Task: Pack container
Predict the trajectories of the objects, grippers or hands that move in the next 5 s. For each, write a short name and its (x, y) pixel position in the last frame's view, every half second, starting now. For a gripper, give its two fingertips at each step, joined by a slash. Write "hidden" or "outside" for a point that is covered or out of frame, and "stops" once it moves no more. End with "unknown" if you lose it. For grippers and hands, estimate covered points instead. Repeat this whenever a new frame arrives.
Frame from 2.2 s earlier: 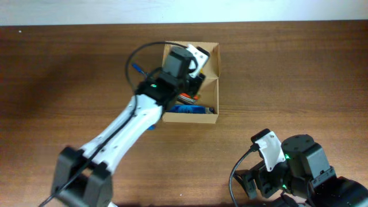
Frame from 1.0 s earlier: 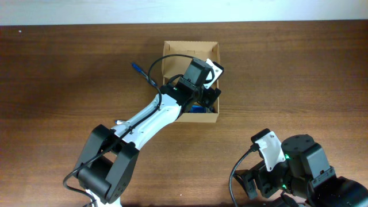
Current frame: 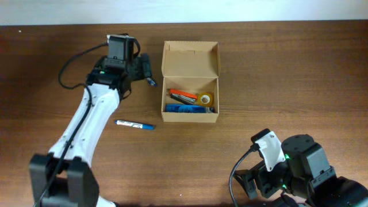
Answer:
robot's left gripper: (116, 68)/(145, 64) (122, 76)/(144, 65) (130, 73)/(148, 64) (134, 76)/(149, 66) (138, 83)/(149, 76) (137, 86)/(149, 78) (140, 85)/(146, 81) (139, 90)/(140, 89) (148, 50)/(149, 50) (171, 51)/(172, 52) (180, 91)/(180, 92)

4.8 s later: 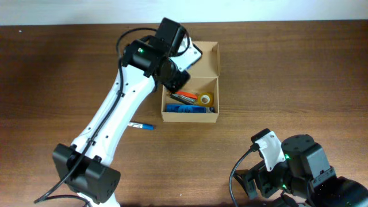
blue ballpoint pen: hidden (193, 101) (197, 98) (197, 91) hidden (186, 97) stops
robot's left gripper: (178, 78)/(179, 79) (182, 103)/(182, 104) (184, 106)/(184, 108) (183, 87)/(183, 88) (180, 86)/(179, 95) (191, 74)/(191, 86) (144, 101)/(144, 101) (125, 112)/(125, 112) (126, 118)/(143, 107) (124, 143)/(136, 119) (125, 134)/(133, 114)

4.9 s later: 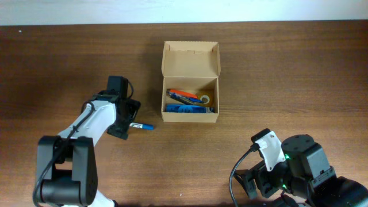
white marker with blue cap: (135, 125) (134, 116) (133, 108) (130, 78) (178, 75) hidden hidden (186, 87) stops
robot's left gripper: (125, 134)/(135, 112) (129, 127)/(131, 121) (130, 131)/(131, 129) (125, 74)/(127, 72) (204, 82)/(205, 84) (193, 96)/(193, 98) (192, 80)/(190, 100) (182, 66)/(182, 66) (155, 77)/(155, 77) (137, 48)/(137, 48) (153, 50)/(153, 50)
robot's right gripper: (234, 173)/(260, 155) (234, 173)/(260, 155) (234, 173)/(260, 155) (234, 173)/(260, 155) (234, 173)/(260, 155) (234, 173)/(260, 155) (234, 173)/(260, 155) (234, 173)/(260, 155) (234, 173)/(260, 155) (233, 111)/(242, 107) (244, 67)/(244, 67)

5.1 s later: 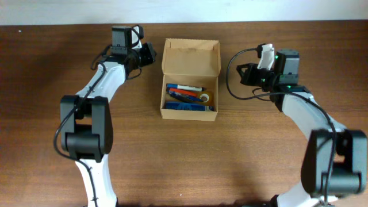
cardboard box with hinged lid: (190, 80) (190, 80) (184, 79) (184, 91) (185, 98) stops
robot's left gripper: (155, 53)/(155, 53) (165, 56)/(165, 56) (162, 40)/(162, 40) (166, 41)/(166, 41) (156, 62)/(156, 62) (163, 100)/(163, 100) (164, 103)/(164, 103) (147, 93)/(147, 93) (139, 105)/(140, 105) (130, 100)/(158, 114) (130, 100)/(158, 114)
robot's right gripper: (239, 67)/(239, 67) (215, 67)/(215, 67) (214, 55)/(214, 55) (212, 65)/(212, 65) (224, 76)/(224, 76) (214, 99)/(214, 99) (209, 106)/(209, 106) (225, 87)/(225, 87) (251, 123)/(251, 123) (241, 165)/(267, 149) (241, 165)/(267, 149)

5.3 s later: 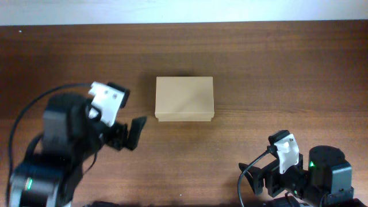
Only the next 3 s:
robot's left gripper: (115, 104)/(147, 118) (95, 146)/(129, 152) (109, 145)/(138, 149) (114, 146)/(141, 149) stops
robot's right gripper: (241, 165)/(267, 149) (241, 165)/(266, 149) (241, 165)/(266, 149) (241, 165)/(266, 149) (237, 170)/(262, 151) (229, 161)/(254, 142) (225, 168)/(247, 151)

